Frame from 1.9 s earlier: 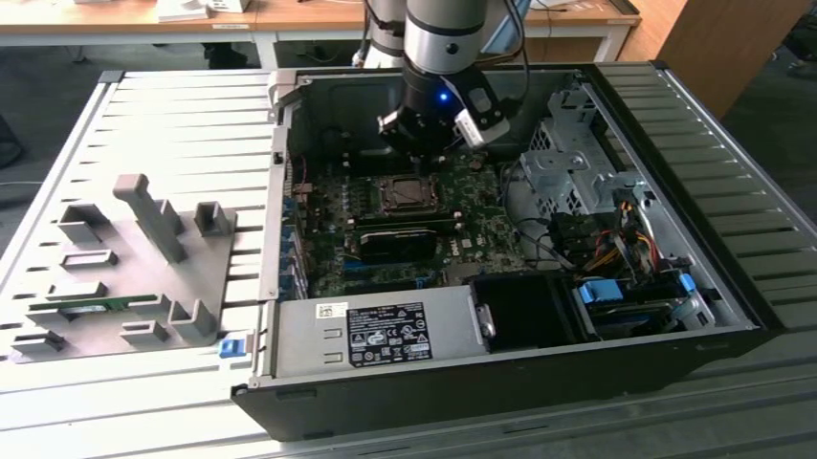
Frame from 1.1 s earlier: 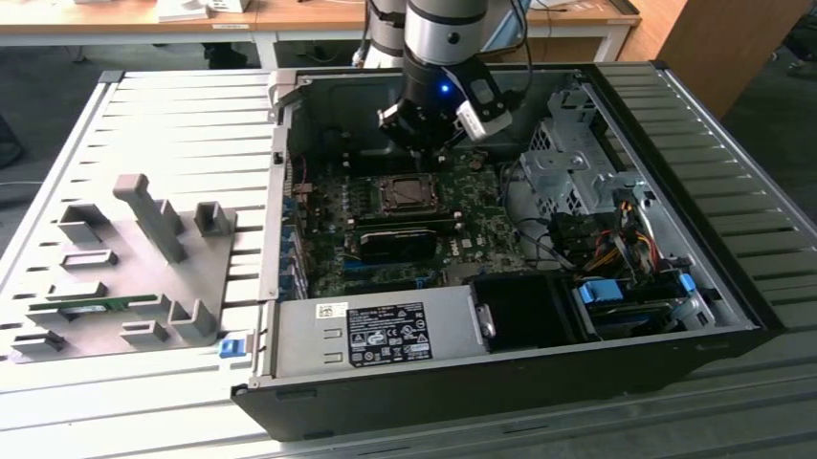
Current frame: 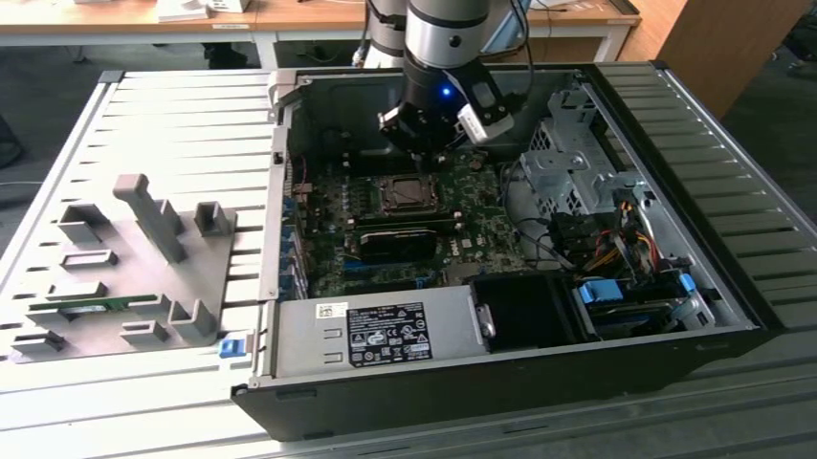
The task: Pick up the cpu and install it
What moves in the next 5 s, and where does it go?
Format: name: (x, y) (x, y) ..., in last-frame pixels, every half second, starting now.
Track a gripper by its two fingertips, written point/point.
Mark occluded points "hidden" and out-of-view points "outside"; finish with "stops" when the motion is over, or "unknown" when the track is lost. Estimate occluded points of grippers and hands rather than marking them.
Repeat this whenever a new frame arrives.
metal CPU socket lever: (419, 187) (419, 187) (419, 187) (419, 187) (419, 187) (419, 188) (418, 189) (413, 193) (410, 196) stops
gripper: (426, 175)/(426, 175) (427, 177)/(426, 177) (427, 179)/(427, 179) (428, 182)/(427, 182) (429, 185)/(428, 185) (427, 189)/(426, 189) (426, 193)/(425, 193) (414, 197)/(414, 197) (408, 201)/(408, 201) (408, 205)/(408, 205) (405, 206)/(404, 206)

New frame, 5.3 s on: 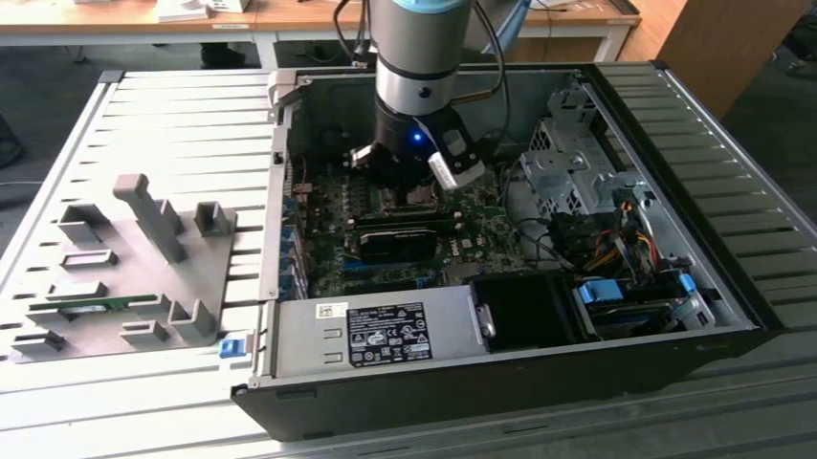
gripper: (403, 208)/(402, 208) (402, 211)/(401, 211) (400, 210)/(400, 210) (400, 213)/(399, 213) (397, 214)/(397, 215) (394, 215)/(393, 215) (392, 217)/(392, 217) (391, 216)/(390, 216) stops

